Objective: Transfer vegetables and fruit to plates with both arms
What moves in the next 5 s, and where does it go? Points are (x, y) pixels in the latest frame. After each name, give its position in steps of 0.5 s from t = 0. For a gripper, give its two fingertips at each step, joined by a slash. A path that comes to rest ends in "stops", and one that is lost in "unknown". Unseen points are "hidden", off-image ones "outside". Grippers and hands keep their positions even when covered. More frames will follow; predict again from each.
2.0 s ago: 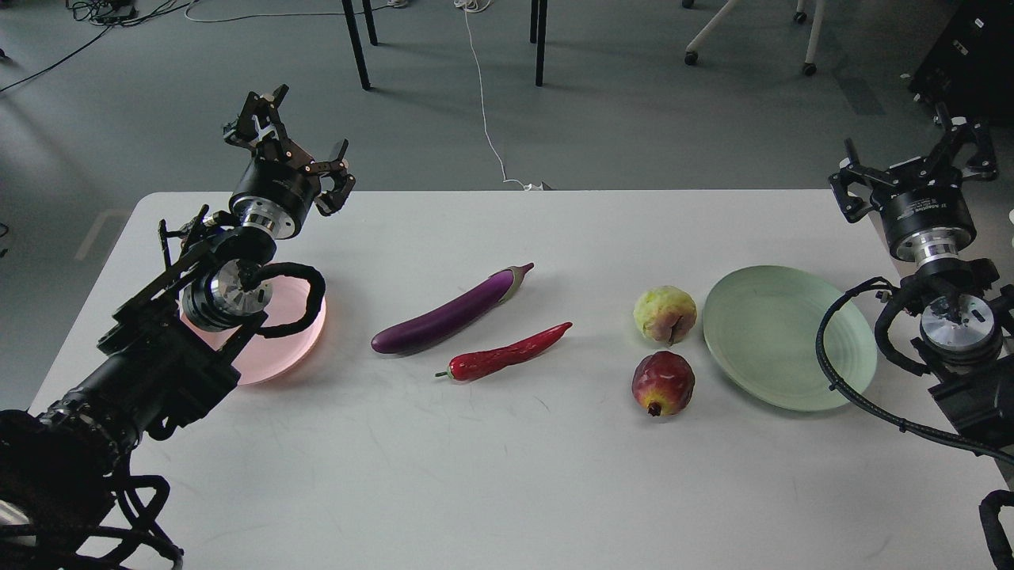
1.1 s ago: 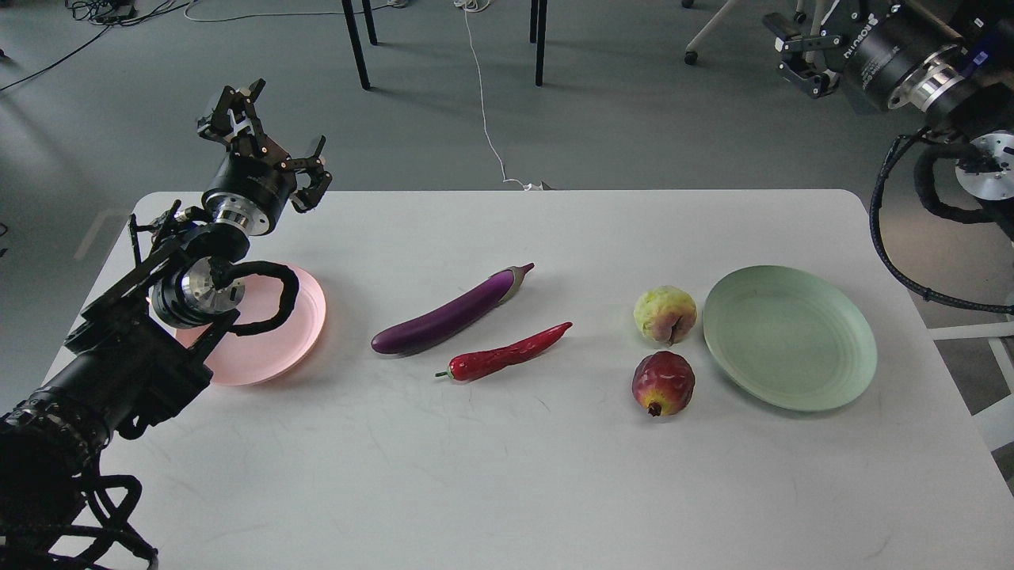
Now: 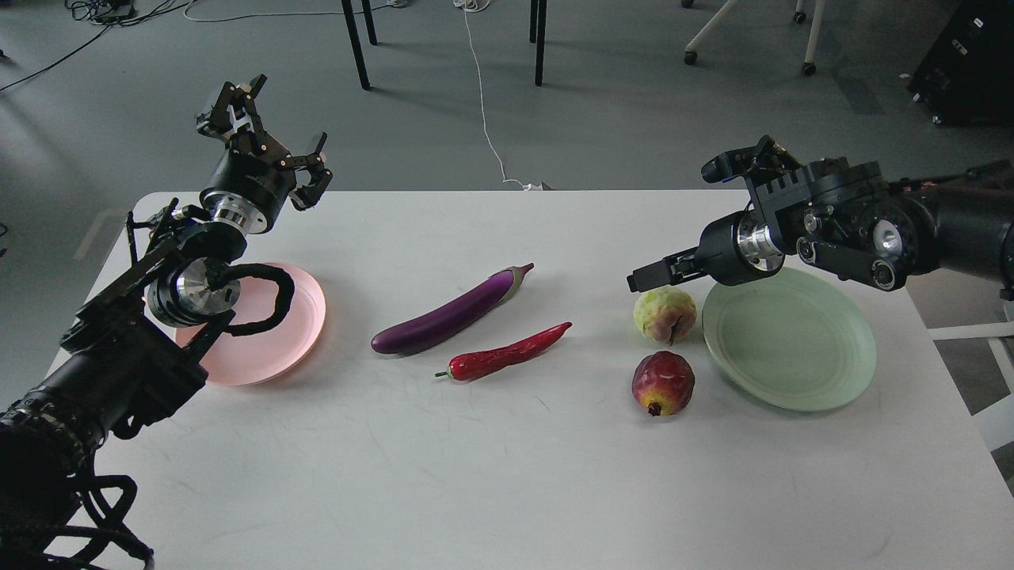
yellow-green peach: (665, 315) (667, 315) (721, 308) (806, 296) (812, 308) (815, 305) hidden (813, 306) stops
red pomegranate: (662, 383) (662, 383) (662, 383) (662, 383) (662, 383) (662, 383) (664, 385) (663, 333) (773, 324) (778, 332) (778, 337)
robot's left gripper: (261, 82)/(318, 133) (262, 77)/(320, 128) (243, 74)/(301, 125) (243, 73)/(302, 125) (238, 70)/(297, 122) (236, 69)/(296, 121) (218, 68)/(279, 121) (216, 69)/(276, 121) (218, 67)/(278, 120) (220, 62)/(280, 115) (294, 9)/(325, 82)
robot's right gripper: (639, 280)/(687, 266) (646, 313)/(687, 298) (665, 261)/(697, 252) (789, 297)/(830, 288) (792, 286)/(846, 266) (648, 310)/(693, 283) (646, 386)/(685, 359) (651, 359)/(677, 341) (766, 336)/(804, 316) (761, 306)/(811, 285) (783, 13)/(822, 43)

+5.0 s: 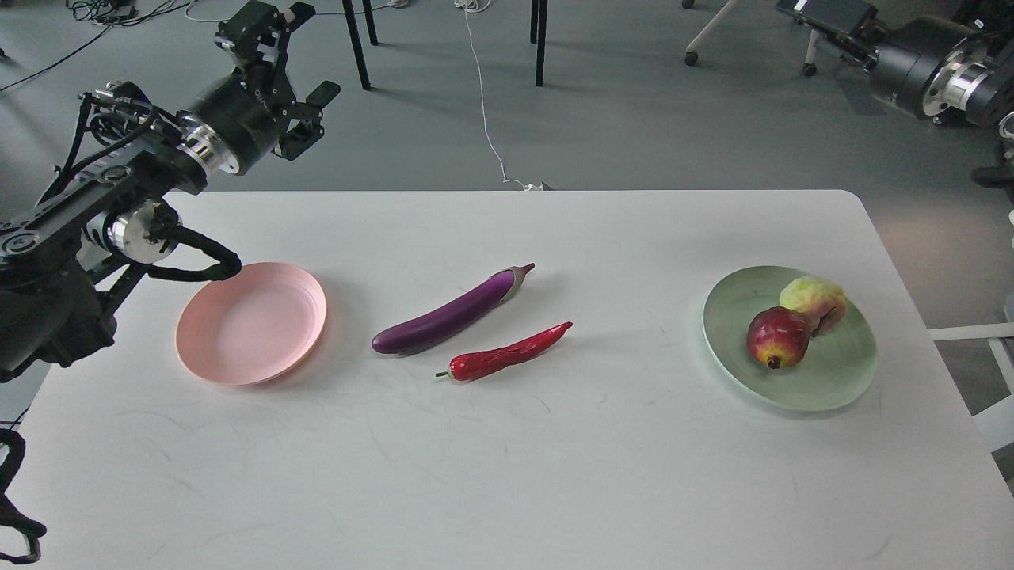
red chili pepper: (505, 353) (505, 353) (505, 353) (505, 353) (499, 337) (365, 261) (277, 325) stops
purple eggplant: (452, 315) (452, 315) (452, 315) (452, 315) (452, 315) (452, 315) (452, 315) (452, 315) (452, 315) (439, 289) (344, 289)
robot's left gripper: (298, 9)/(327, 81) (481, 150)/(445, 159) (512, 332)/(484, 283) (525, 352)/(506, 318) (514, 359)/(509, 350) (375, 266)/(367, 257) (290, 322)/(245, 294) (433, 263)/(394, 227) (466, 324)/(445, 293) (448, 299)/(440, 288) (273, 246)/(260, 237)
robot's right gripper: (785, 9)/(822, 41) outside/(894, 38) outside/(956, 144) outside/(964, 155) outside/(963, 149) outside/(963, 151) outside/(939, 158) outside/(937, 160) outside/(954, 163) outside/(951, 161) outside/(955, 153)

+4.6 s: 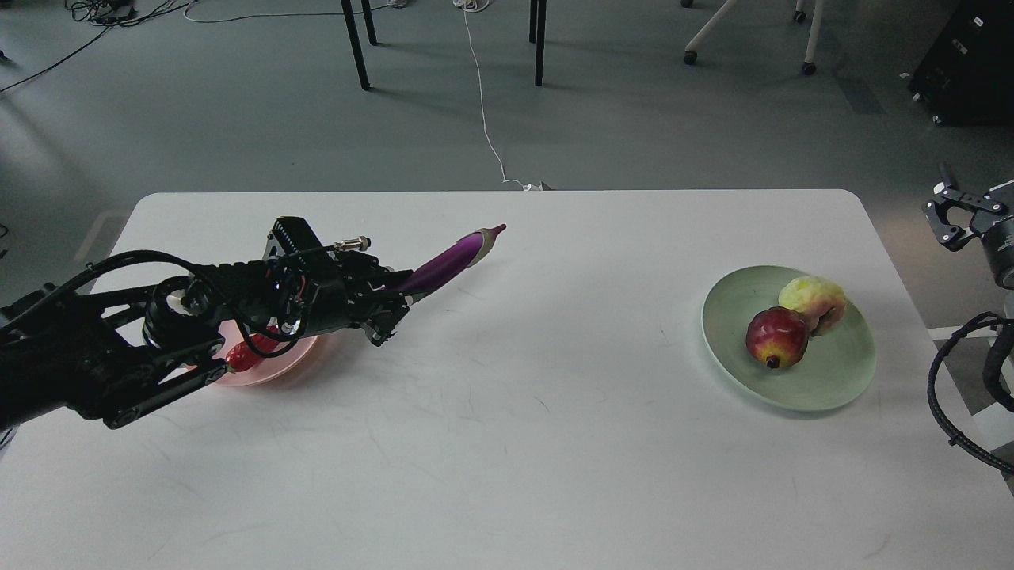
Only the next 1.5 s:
purple eggplant: (423, 279) (312, 293) (226, 308) (239, 326)
robot's left gripper: (424, 288)/(415, 276) (228, 272)/(214, 262) (245, 318)/(204, 291) (234, 177)/(181, 173)

